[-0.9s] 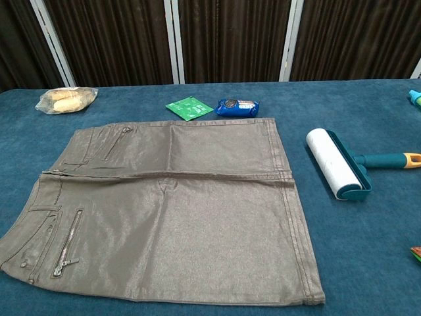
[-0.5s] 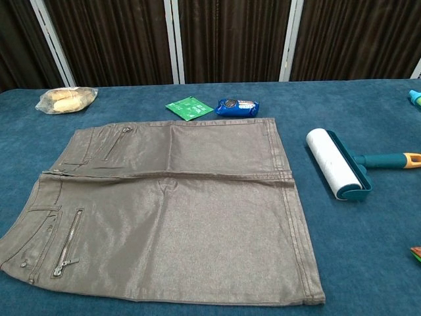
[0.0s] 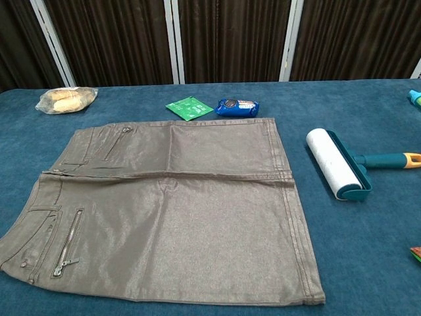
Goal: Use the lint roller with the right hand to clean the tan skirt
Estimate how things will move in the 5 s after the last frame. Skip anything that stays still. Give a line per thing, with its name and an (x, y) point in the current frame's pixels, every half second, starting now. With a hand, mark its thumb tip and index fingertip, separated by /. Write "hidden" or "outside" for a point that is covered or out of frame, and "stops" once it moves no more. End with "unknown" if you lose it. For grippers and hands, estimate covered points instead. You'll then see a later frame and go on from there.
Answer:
teal lint roller: (350, 164) (350, 164) (350, 164) (349, 163) (343, 151) (313, 145) (237, 178) (182, 231) (225, 204) (274, 175) (234, 212)
right robot hand: outside (412, 182)/(373, 137) (392, 172)/(358, 136) (381, 166)/(360, 148) (375, 149)/(361, 144) (347, 135)/(334, 136) (274, 153)/(257, 151) (221, 191)/(203, 189) (259, 168)/(242, 165) (306, 144)/(290, 141) (265, 173)/(249, 170)

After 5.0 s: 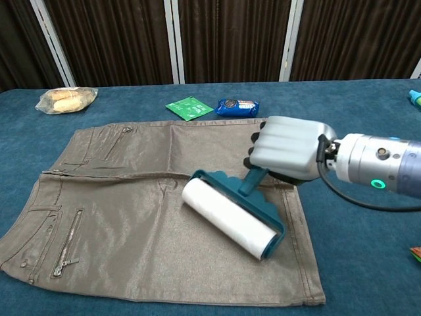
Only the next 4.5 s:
teal lint roller: (237, 209) (194, 251) (254, 192) (269, 186) (219, 229) (229, 218) (300, 170) (328, 162) (347, 157) (347, 157)
right robot hand: (268, 171)/(252, 168) (222, 204)/(204, 200) (283, 157)/(267, 154) (299, 152)/(283, 149) (249, 186)/(231, 181) (258, 179)/(241, 174) (332, 143)/(314, 136) (376, 148)/(336, 115) (405, 151)/(350, 101) outside

